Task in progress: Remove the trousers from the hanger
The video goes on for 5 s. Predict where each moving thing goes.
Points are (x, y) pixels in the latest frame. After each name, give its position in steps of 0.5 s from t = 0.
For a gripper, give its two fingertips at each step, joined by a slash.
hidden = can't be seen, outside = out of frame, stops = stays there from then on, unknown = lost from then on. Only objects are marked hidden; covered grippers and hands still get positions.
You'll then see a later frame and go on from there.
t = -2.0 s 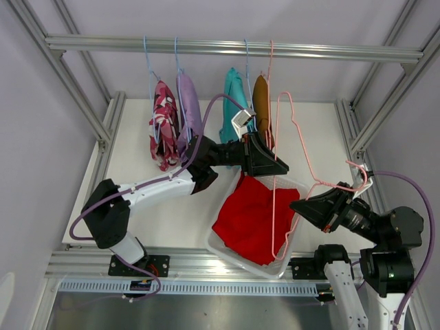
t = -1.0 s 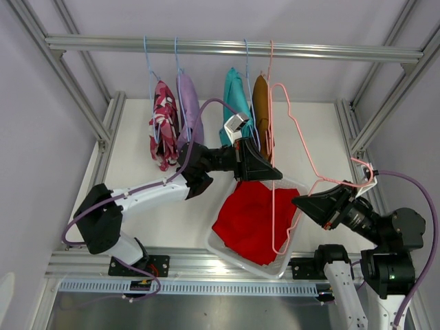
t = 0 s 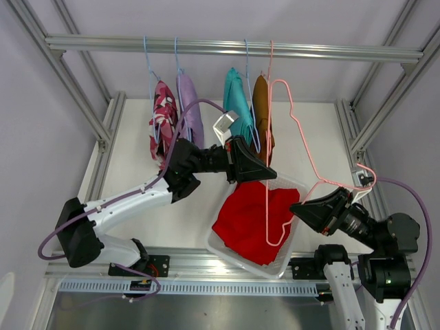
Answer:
pink wire hanger: (297, 166) (293, 165) (288, 164) (278, 162) (267, 160) (265, 155) (271, 150) (277, 150) (278, 148) (279, 149) (283, 148)
robot's left gripper: (276, 174)/(276, 174) (270, 167)/(270, 167) (269, 168)/(269, 168) (258, 171)/(258, 171) (253, 173)/(253, 173) (250, 165)/(250, 165) (253, 158)/(253, 158) (267, 160)/(267, 160) (268, 158)/(268, 158) (268, 158)/(268, 158) (254, 156)/(254, 157)
robot's right gripper: (291, 205)/(292, 203) (289, 208)/(290, 207) (287, 211)/(292, 203) (284, 191)/(293, 193) (282, 189)/(293, 195) (287, 207)/(292, 195) (289, 208)/(288, 191) (270, 204)/(266, 189) (255, 207)/(254, 193) (255, 200)/(255, 200) (263, 200)/(263, 200)

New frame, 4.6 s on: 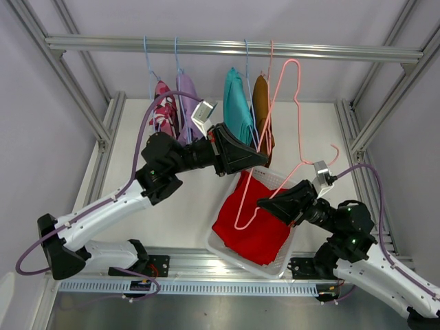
pink wire hanger: (280, 149) (284, 148) (297, 140) (312, 140) (309, 147) (294, 136) (291, 116) (295, 101) (300, 84) (298, 82) (295, 84)
robot's left gripper: (267, 158)/(267, 158) (249, 156)/(249, 157) (245, 163)/(245, 163) (198, 147)/(201, 150) (178, 146)/(182, 151) (176, 141)/(179, 143) (165, 151)/(182, 158) (156, 149)/(176, 155) stops
robot's right gripper: (256, 200)/(256, 200) (264, 200)/(264, 200) (268, 199)/(268, 199) (297, 179)/(297, 179) (305, 200)/(305, 200) (288, 179)/(288, 179) (292, 148)/(292, 148) (292, 126)/(292, 126) (296, 114)/(296, 114) (292, 112)/(292, 112) (290, 113)/(290, 113)

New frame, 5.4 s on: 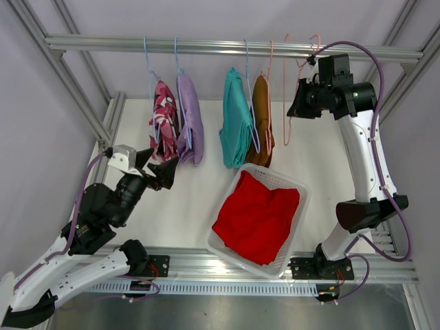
pink wire hanger: (294, 85) (299, 99) (292, 96) (299, 97) (294, 98) (294, 98) (295, 97) (299, 97) (304, 98) stops
blue wire hanger: (250, 101) (250, 101) (250, 101) (250, 101) (250, 101) (250, 101) (245, 101) (238, 99) (235, 98) stops
teal trousers: (236, 120) (236, 120) (236, 120) (236, 120) (236, 120) (236, 120) (233, 120) (227, 120) (220, 122) (221, 127) (222, 130)
robot's left gripper: (155, 148)/(178, 156) (155, 148)/(178, 156) (155, 148)/(179, 156) (156, 148)/(180, 156) (161, 148)/(185, 157) (165, 149)/(189, 158) (166, 150)/(189, 160) (168, 151)/(191, 161) stops
robot's right gripper: (289, 114)/(290, 114) (284, 114)/(296, 116) (290, 129)/(309, 132) (305, 133)/(326, 135) (276, 109)/(294, 105) (244, 96)/(259, 91) (233, 95)/(246, 90) (227, 94)/(231, 93) (225, 93)/(227, 92) (231, 89)/(233, 89) (234, 86)/(235, 86)

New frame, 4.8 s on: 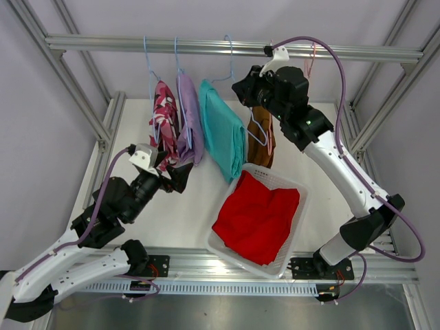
blue wire hanger: (235, 97) (232, 100) (217, 98) (219, 100) (219, 100) (218, 100) (216, 99) (213, 95) (214, 93) (222, 96) (239, 101)
teal trousers: (223, 130) (219, 131) (220, 127) (223, 124) (223, 123) (222, 124) (223, 118) (221, 110) (221, 109) (225, 112) (243, 114)
robot's left gripper: (170, 152)/(193, 163) (170, 152)/(193, 163) (171, 152)/(194, 164) (172, 153)/(196, 165) (173, 154)/(196, 166) (174, 154)/(197, 167) (174, 154)/(197, 167) (174, 154)/(197, 167) (174, 154)/(197, 167) (172, 152)/(197, 167) (186, 158)/(210, 176)
robot's right gripper: (233, 86)/(234, 86) (230, 90)/(231, 90) (206, 117)/(213, 116) (209, 119)/(216, 117) (204, 115)/(212, 114) (203, 107)/(207, 108) (205, 109)/(205, 109) (202, 107)/(203, 107) (202, 101)/(203, 101) (214, 106)/(215, 106) (226, 113)/(227, 113)

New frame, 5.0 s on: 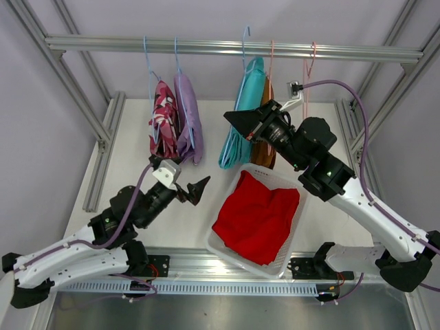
blue wire hanger: (239, 101) (239, 107) (239, 112) (243, 111) (239, 114) (238, 114) (237, 115) (236, 117) (236, 118) (234, 119) (232, 120)
teal trousers: (243, 114) (238, 117) (238, 117) (235, 115) (233, 118) (234, 119) (235, 121) (233, 124) (232, 127) (232, 130) (229, 130)
robot's left gripper: (186, 158)/(210, 176) (212, 156)/(234, 175) (215, 150)/(236, 167) (205, 137)/(226, 153) (205, 140)/(226, 157) (207, 143)/(226, 160) (211, 150)/(227, 168) (209, 148)/(227, 165) (207, 140)/(226, 153) (213, 134)/(235, 146) (224, 135)/(230, 138)
robot's right gripper: (226, 113)/(227, 113) (228, 120)/(228, 120) (228, 126)/(229, 126) (232, 126)/(233, 126) (228, 129)/(228, 129) (225, 131)/(226, 131) (227, 128)/(227, 128) (227, 130)/(227, 130) (228, 132)/(228, 132) (223, 132)/(223, 132) (223, 133)/(223, 133)

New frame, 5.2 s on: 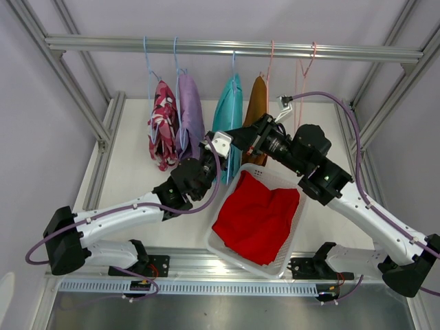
blue wire hanger: (232, 121) (233, 125) (232, 127) (231, 128) (236, 139) (247, 144) (266, 142) (279, 140) (282, 144) (291, 146) (305, 145)
teal trousers: (228, 130) (230, 135) (218, 139) (213, 139) (193, 145) (181, 158) (186, 174) (203, 176) (217, 185) (229, 205) (232, 217)
robot's left gripper: (228, 136)/(228, 136) (227, 138)/(227, 138) (210, 121)/(210, 121) (202, 120)/(202, 120) (180, 111)/(180, 111) (157, 121)/(157, 121) (182, 153)/(182, 153) (209, 155)/(209, 155) (228, 164)/(228, 164) (257, 205)/(257, 205) (274, 213)/(274, 213)
robot's right gripper: (222, 134)/(223, 134) (225, 138)/(225, 138) (228, 143)/(228, 143) (227, 148)/(227, 148) (232, 156)/(233, 156) (247, 165)/(247, 165) (275, 150)/(275, 150) (284, 156)/(284, 156) (286, 157)/(286, 157) (299, 161)/(299, 161) (317, 161)/(317, 161)

